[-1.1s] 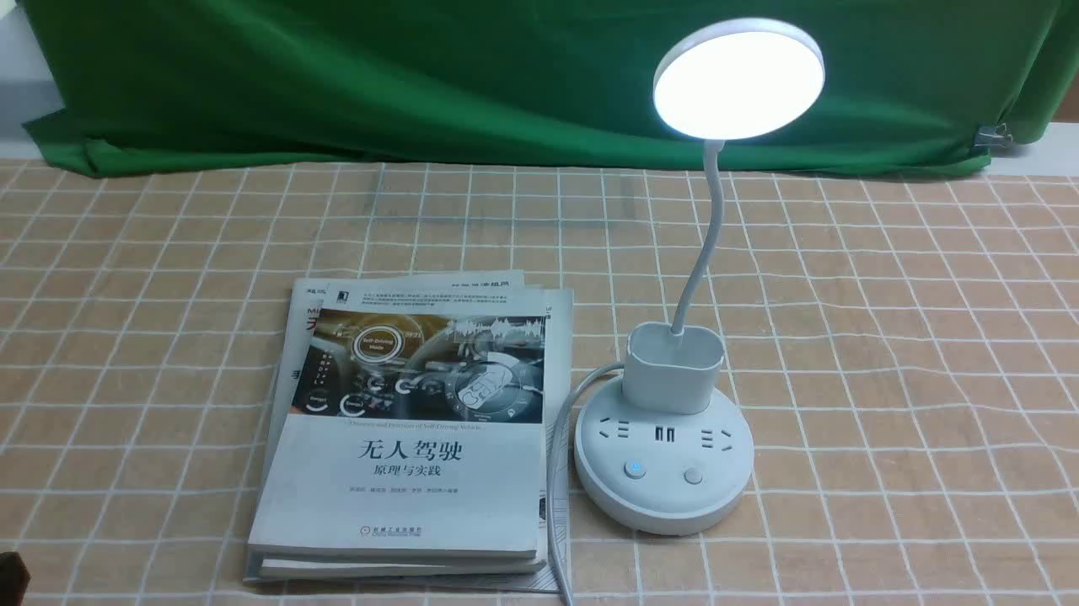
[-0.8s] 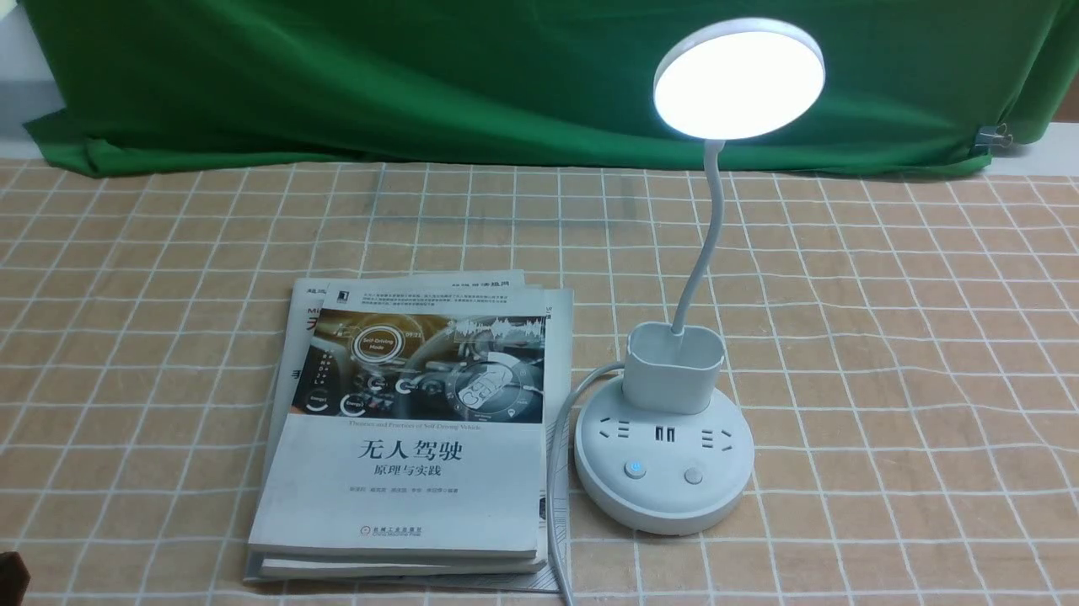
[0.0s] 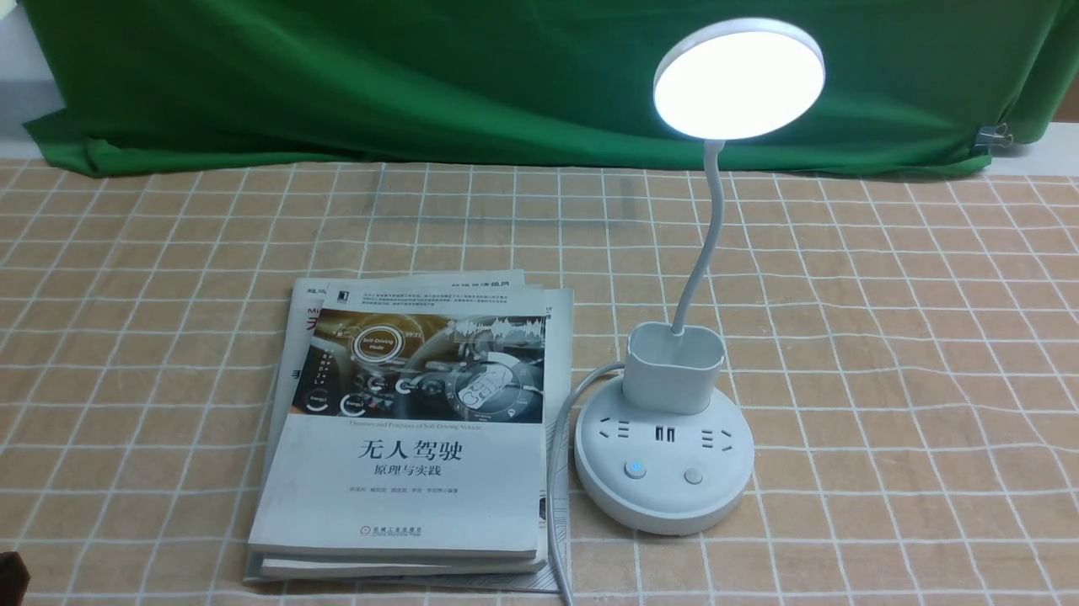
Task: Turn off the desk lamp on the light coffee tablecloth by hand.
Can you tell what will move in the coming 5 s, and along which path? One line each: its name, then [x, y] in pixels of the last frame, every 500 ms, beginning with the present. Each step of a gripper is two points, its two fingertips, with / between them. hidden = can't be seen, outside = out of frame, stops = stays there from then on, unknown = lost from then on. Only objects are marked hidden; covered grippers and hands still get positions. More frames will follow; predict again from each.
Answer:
robot's right gripper: outside outside outside [973, 520]/[980, 520] [721, 501]/[726, 499] [706, 459]/[711, 457] [696, 476]/[701, 474] [698, 461]/[704, 459] [691, 465]/[697, 463] [693, 427]/[699, 426] [689, 465]/[694, 464]

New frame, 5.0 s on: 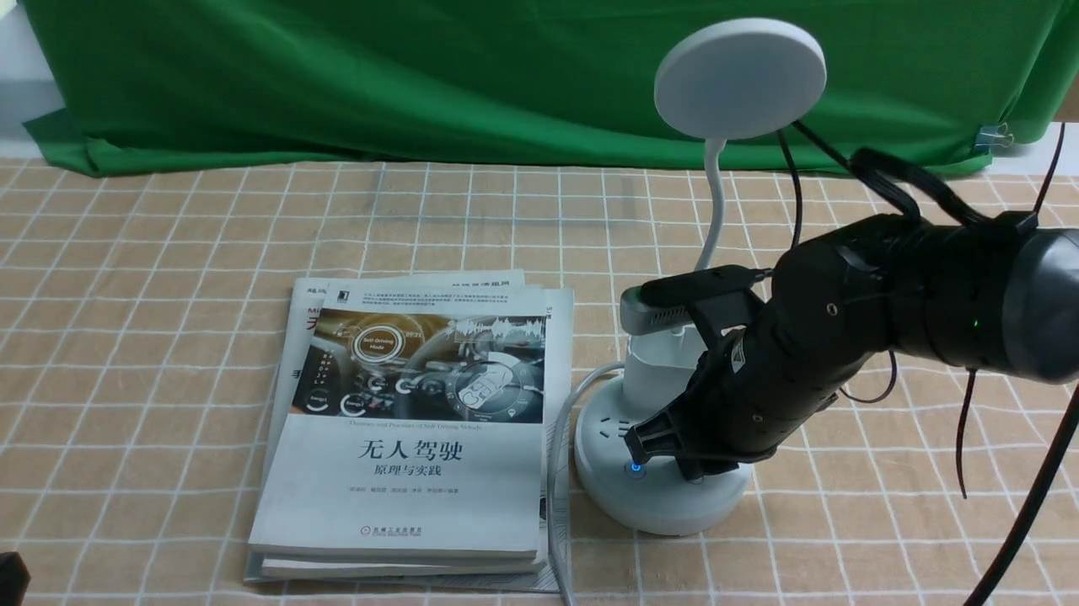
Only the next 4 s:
robot's right gripper: [689, 465]/[694, 463] [704, 427]/[710, 425] [854, 521]/[863, 517] [939, 455]/[943, 453] outside outside outside stops

